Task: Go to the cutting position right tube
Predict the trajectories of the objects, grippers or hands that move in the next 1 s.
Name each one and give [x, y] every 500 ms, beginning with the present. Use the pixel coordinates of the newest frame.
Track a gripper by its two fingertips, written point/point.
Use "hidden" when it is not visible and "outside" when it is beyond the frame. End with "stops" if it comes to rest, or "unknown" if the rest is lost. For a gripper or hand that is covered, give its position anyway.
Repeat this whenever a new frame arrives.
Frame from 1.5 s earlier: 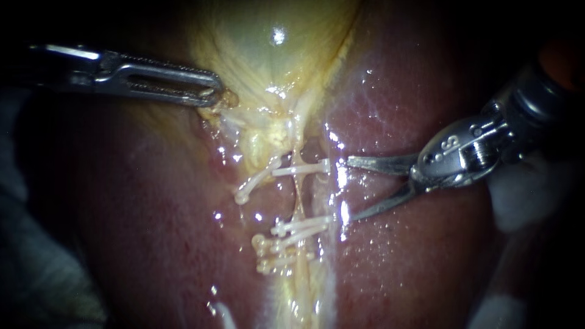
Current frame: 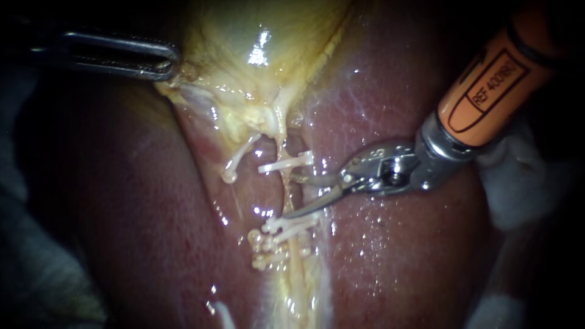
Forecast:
thin pale tube with clips: [286, 184] [280, 184] [271, 184]
right gripper: [293, 179]/[277, 218] [249, 186]/[254, 225] [226, 193]/[233, 230]

